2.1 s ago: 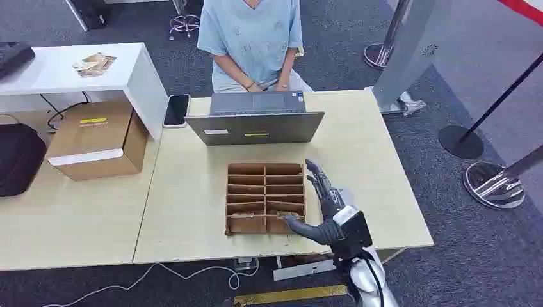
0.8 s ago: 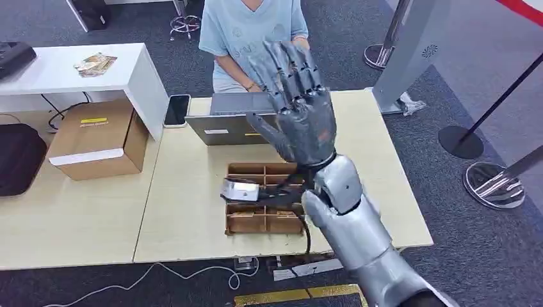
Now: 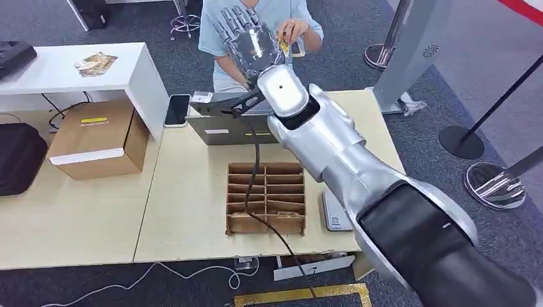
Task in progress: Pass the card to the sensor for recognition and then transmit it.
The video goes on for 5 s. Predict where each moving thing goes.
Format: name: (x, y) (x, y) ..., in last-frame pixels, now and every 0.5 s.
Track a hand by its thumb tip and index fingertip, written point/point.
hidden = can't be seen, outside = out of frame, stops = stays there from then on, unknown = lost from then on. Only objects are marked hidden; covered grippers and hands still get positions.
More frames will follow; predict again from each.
gold printed card: (284, 45) hidden (256, 58) hidden hidden (287, 30) (329, 95) (373, 192) (327, 229) (321, 218) (321, 207)
robot hand: (233, 59)/(215, 23) (248, 47)/(226, 7) (252, 47)/(231, 7) (257, 44)/(241, 11) (261, 41)/(253, 17) (284, 30)/(284, 13) (336, 90)/(340, 80) (382, 187)/(386, 180) (333, 225)/(336, 214) (327, 213)/(328, 204) (328, 203)/(328, 194)
human hand on the right: (284, 34)/(279, 35) (278, 42)/(271, 42) (278, 49)/(271, 51) (278, 63)/(275, 68) (277, 79)/(278, 87) (268, 86)/(269, 92) (267, 89)/(267, 94) stops

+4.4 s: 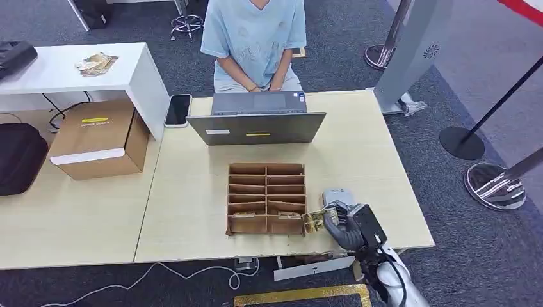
gold printed card: (321, 220) (321, 209) (322, 198) (334, 187) (358, 190) (360, 187) (357, 188) (363, 199) (361, 201) (358, 201) (355, 201)
robot hand: (327, 215)/(327, 206) (328, 205)/(328, 196) (328, 195)/(328, 186) (341, 184)/(341, 176) (364, 187)/(365, 179) (366, 184)/(367, 176) (363, 187)/(365, 178) (370, 195)/(370, 188) (367, 196)/(368, 190) (364, 197)/(365, 190) (361, 197)/(361, 190)

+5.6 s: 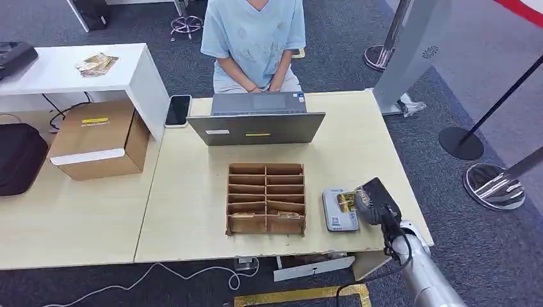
gold printed card: (351, 201) (360, 198) (371, 171) (350, 109) (294, 32) (293, 23) (300, 38) (296, 44) (293, 48) (288, 50) (280, 44)
robot hand: (358, 197)/(357, 190) (367, 194)/(368, 187) (379, 169)/(381, 161) (357, 108)/(358, 99) (294, 33)/(294, 21) (290, 24)/(289, 10) (297, 38)/(296, 22) (292, 42)/(290, 25) (290, 46)/(287, 29) (291, 47)/(290, 29) (307, 36)/(319, 12)
human hand on the right: (269, 90)/(270, 95) (269, 90)/(270, 95) (269, 90)/(269, 95) (268, 90)/(269, 95) (268, 90)/(269, 95) (269, 90)/(270, 95) (266, 89)/(267, 94) (262, 84)/(261, 88) (276, 69)/(278, 70) (286, 56)/(290, 54) (283, 47)/(281, 49)

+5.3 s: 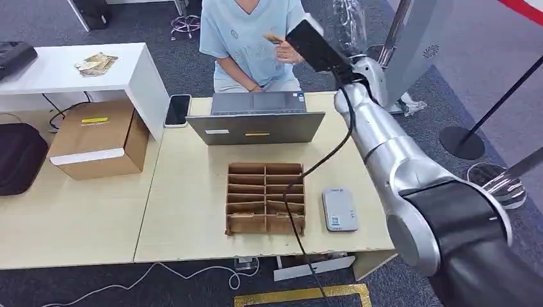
robot hand: (317, 30)/(336, 2) (317, 116)/(327, 87) (316, 203)/(317, 172) (310, 218)/(310, 191) (304, 215)/(302, 194) (297, 212)/(295, 196) (291, 217)/(286, 198) (284, 224)/(278, 199) (278, 229)/(270, 197) (282, 230)/(272, 200) (286, 226)/(278, 205)
human hand on the right: (281, 42)/(276, 47) (275, 64)/(273, 69) (269, 85)/(270, 91) (269, 90)/(270, 95) (271, 90)/(272, 96) stops

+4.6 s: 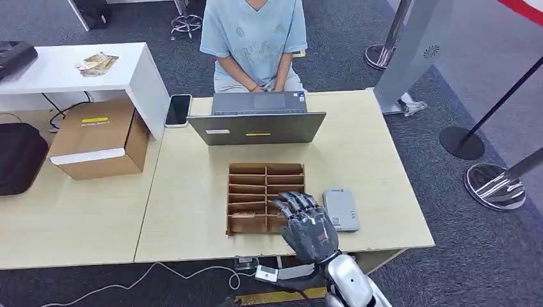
robot hand: (283, 230)/(272, 202) (287, 226)/(279, 206) (291, 224)/(283, 203) (293, 223)/(287, 202) (297, 222)/(291, 201) (300, 220)/(296, 207) (300, 219)/(297, 209) (300, 219)/(296, 209) (304, 219)/(300, 209) (305, 220)/(301, 203) (305, 226)/(298, 188)
human hand on the left: (266, 88)/(267, 94) (266, 88)/(267, 94) (266, 88)/(267, 94) (266, 88)/(267, 94) (267, 88)/(268, 94) (272, 87)/(274, 92) (276, 87)/(278, 92) (275, 87)/(276, 92) stops

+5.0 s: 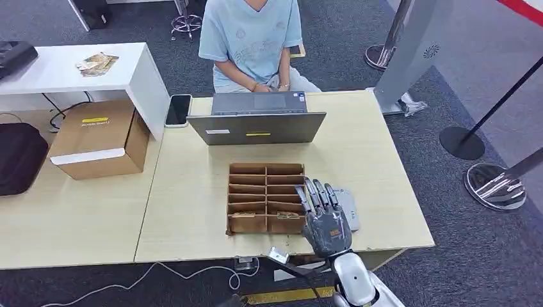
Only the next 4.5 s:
robot hand: (305, 226)/(298, 188) (302, 224)/(293, 193) (301, 221)/(295, 204) (300, 219)/(296, 209) (300, 218)/(297, 209) (300, 218)/(296, 205) (300, 218)/(296, 198) (301, 222)/(295, 185) (298, 223)/(289, 184) (290, 224)/(279, 184)

